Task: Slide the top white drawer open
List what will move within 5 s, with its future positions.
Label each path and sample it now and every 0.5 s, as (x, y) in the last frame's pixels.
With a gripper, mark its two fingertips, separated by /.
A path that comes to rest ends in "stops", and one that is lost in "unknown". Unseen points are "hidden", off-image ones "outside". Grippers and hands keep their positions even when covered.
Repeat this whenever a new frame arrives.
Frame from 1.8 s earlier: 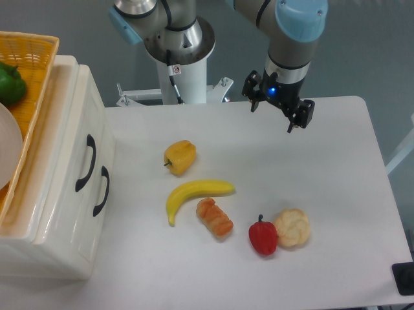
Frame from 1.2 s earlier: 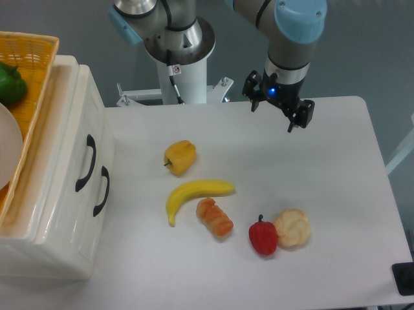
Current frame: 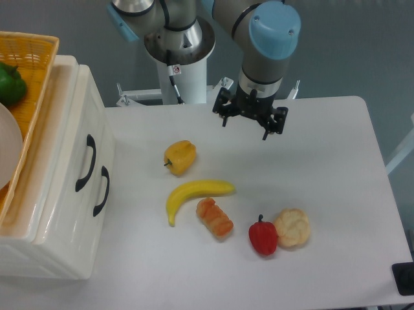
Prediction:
gripper: (263, 136)/(226, 124) (245, 140)/(205, 133) (210, 150)/(171, 151) (179, 162)/(139, 160) (160, 169)/(119, 168) (149, 171)/(108, 169) (138, 171)/(96, 167) (132, 171)/(91, 166) stops

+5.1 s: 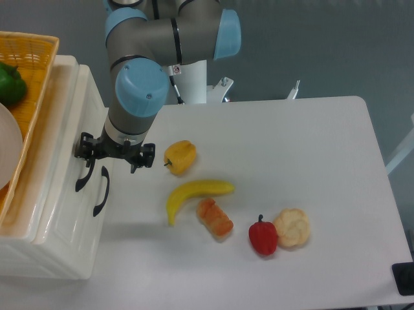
white drawer with black handle: (34, 161) (34, 161) (34, 161) (35, 161) (41, 161) (54, 161) (68, 162) (79, 162) (91, 160) (98, 160) (105, 160)
gripper: (131, 170)/(91, 164) (130, 169)/(89, 164) (131, 169)/(90, 164) (131, 170)/(91, 164) (138, 168)/(97, 163) (150, 167)/(110, 164) (166, 167)/(126, 166) (177, 168)/(137, 166) (187, 167)/(148, 163) (197, 165)/(158, 161) (204, 165)/(165, 161)

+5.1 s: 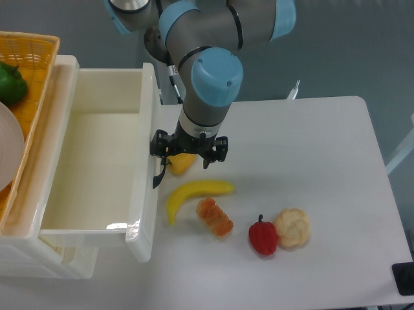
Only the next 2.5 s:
gripper: (204, 165)/(165, 162) (202, 168)/(164, 165) (199, 168)/(161, 165) (198, 167)/(161, 164) (216, 169)/(178, 166) (245, 173)/(207, 160)

